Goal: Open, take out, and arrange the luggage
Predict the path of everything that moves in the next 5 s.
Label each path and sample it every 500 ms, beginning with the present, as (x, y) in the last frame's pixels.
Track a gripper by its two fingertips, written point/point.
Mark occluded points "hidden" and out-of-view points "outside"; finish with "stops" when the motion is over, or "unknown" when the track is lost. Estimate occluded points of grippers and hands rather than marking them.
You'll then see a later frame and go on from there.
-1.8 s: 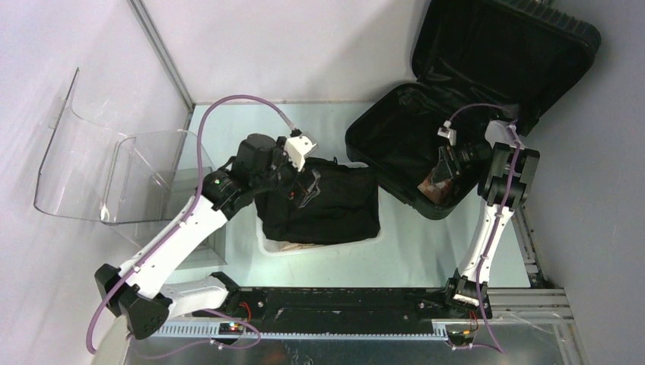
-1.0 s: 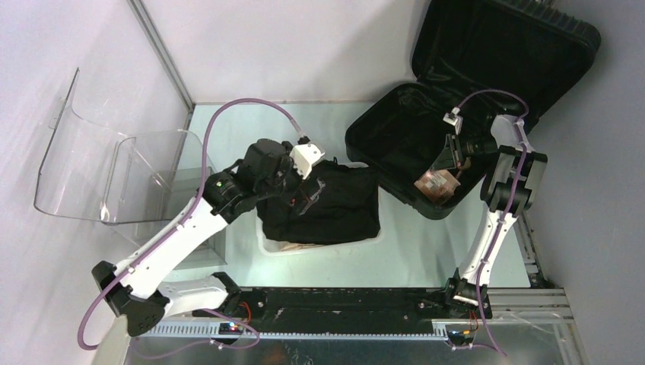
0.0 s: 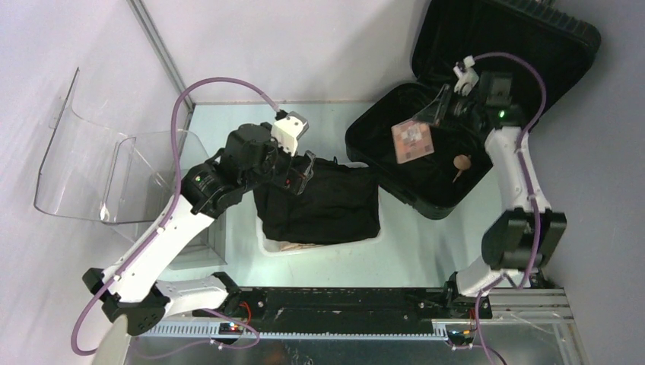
eyeshadow palette: (412, 140) (369, 161) (362, 160) (359, 163) (358, 164) (335, 161) (249, 159) (198, 180) (174, 195) (180, 207) hidden
left gripper: (312, 171)/(298, 195) (331, 163)/(309, 184) (340, 166)/(333, 173) (344, 166)/(340, 170) (342, 164)/(338, 169) (321, 161)/(318, 166) (247, 158)/(243, 165) (209, 176)/(206, 181) (192, 188)/(190, 193) (198, 198)/(196, 203) (198, 184)/(196, 203)
right gripper: (413, 118)/(418, 122) (371, 135)/(376, 139) (368, 132)/(372, 137) (373, 137)/(385, 147) (388, 143)/(413, 161) (400, 151)/(431, 176) (396, 153)/(425, 176) (388, 154)/(417, 174) (386, 156)/(415, 175) (388, 161)/(416, 180) (390, 169)/(416, 186)

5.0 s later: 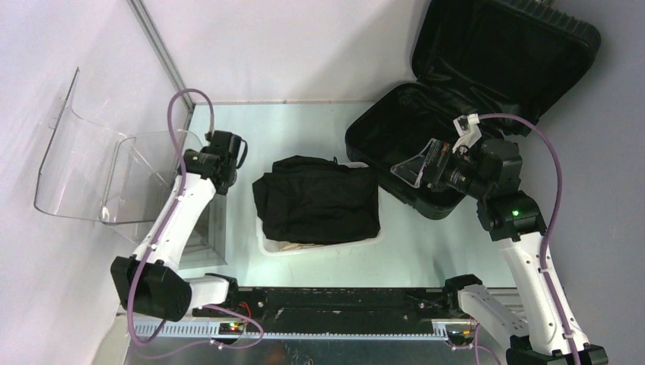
left gripper: (198, 182)/(195, 203) (192, 163)/(186, 184) (169, 86)/(112, 100) (125, 70)/(22, 102) (121, 69)/(21, 98) (121, 68)/(25, 92) (117, 69)/(18, 98) (103, 74)/(6, 114) (106, 76)/(7, 111) (118, 87)/(22, 116) (155, 112)/(83, 132)
right gripper: (390, 169)/(416, 187) (390, 169)/(417, 187) (390, 167)/(416, 185) (383, 175)/(408, 190) (381, 175)/(407, 191) (380, 175)/(405, 191) (379, 174)/(403, 189) (378, 175)/(403, 189) (376, 175)/(400, 188) (374, 175)/(398, 188) (365, 176)/(389, 187)

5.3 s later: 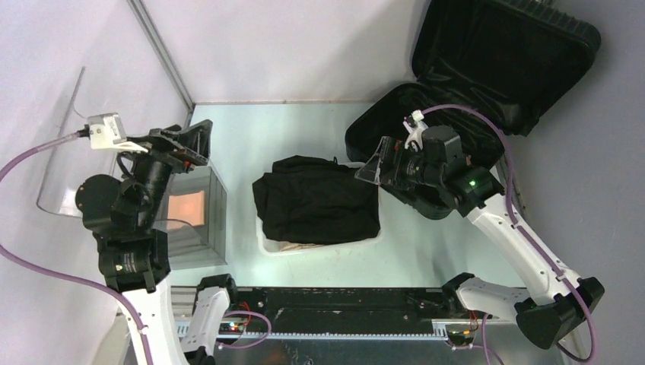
clear organizer lid: (91, 153) (90, 154) (90, 153) (89, 154) (93, 154) (106, 152) (118, 150) (142, 161) (155, 176) stops
left gripper: (210, 122)/(177, 127) (148, 102)/(74, 128) (102, 86)/(0, 124) (100, 81)/(0, 114) (110, 83)/(21, 107) (139, 93)/(79, 106) (168, 104)/(136, 105) (202, 114)/(167, 116) (221, 119)/(174, 111) (248, 163)/(220, 162) (270, 191)/(250, 193)
right gripper: (355, 176)/(378, 185) (358, 177)/(382, 187) (361, 178)/(386, 189) (364, 180)/(388, 191) (366, 181)/(390, 192) (365, 181)/(389, 192) (364, 181)/(388, 192) (363, 180)/(387, 192) (367, 179)/(388, 190) (334, 182)/(353, 190) (333, 181)/(351, 192)

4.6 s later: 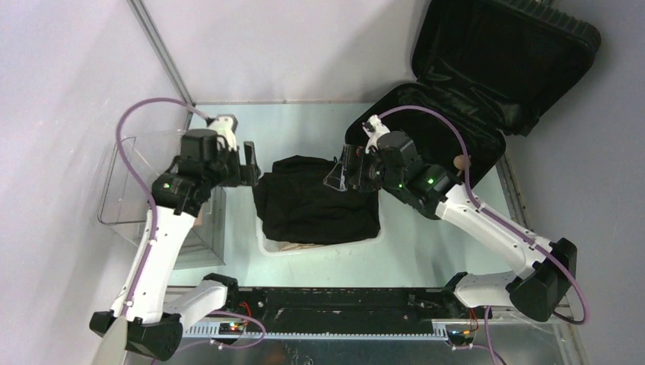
eyeshadow palette: (183, 210) (183, 210) (183, 210) (183, 210) (183, 210) (183, 210) (183, 210) (183, 210) (182, 210) (171, 212) (168, 214)
clear acrylic organizer box: (164, 199) (164, 199) (164, 199) (164, 199) (164, 199) (164, 199) (164, 199) (164, 199) (162, 199) (151, 200) (146, 202)
clear organizer lid: (156, 180) (156, 180) (156, 180) (156, 180) (156, 180) (156, 180) (156, 180) (156, 180) (153, 181) (142, 183) (137, 184)
left gripper: (256, 176)/(234, 177) (276, 196)/(257, 199) (279, 204)/(260, 207) (288, 205)/(268, 208) (283, 194)/(264, 197) (268, 197)/(247, 191) (254, 209)/(228, 189) (252, 213)/(225, 190) (239, 218)/(216, 192) (224, 220)/(204, 198) (221, 222)/(203, 200)
right gripper: (324, 182)/(343, 191) (337, 181)/(355, 193) (348, 187)/(359, 194) (353, 188)/(363, 194) (363, 185)/(372, 194) (372, 175)/(382, 188) (379, 163)/(390, 182) (385, 161)/(395, 180) (392, 159)/(402, 179) (398, 157)/(409, 177) (409, 155)/(420, 175)

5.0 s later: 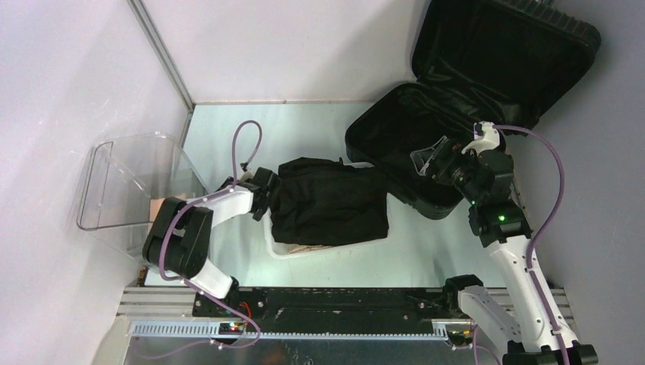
left gripper: (221, 222)/(203, 200) (237, 218)/(218, 196) (255, 214)/(234, 187) (255, 211)/(235, 183) (244, 211)/(225, 182) (233, 199)/(209, 173) (228, 193)/(201, 169) (241, 209)/(214, 182) (237, 211)/(215, 185) (226, 211)/(206, 186) (220, 209)/(202, 186)

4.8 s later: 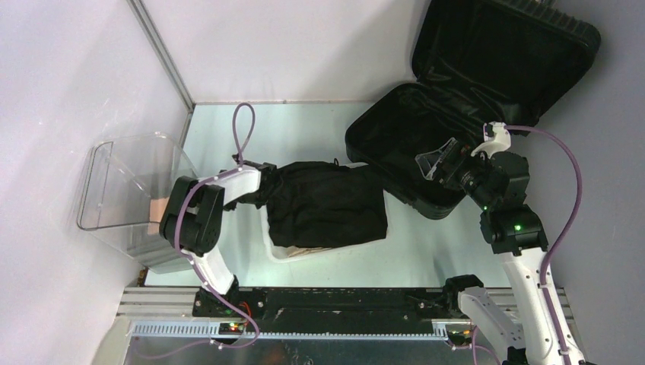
left gripper: (224, 211)/(205, 186) (212, 207)/(197, 186) (210, 206)/(195, 186) (207, 206)/(192, 186) (207, 206)/(192, 186) (210, 208)/(195, 188) (225, 205)/(211, 185) (240, 199)/(226, 180) (227, 197)/(214, 182) (220, 198)/(210, 191) (223, 203)/(214, 199)

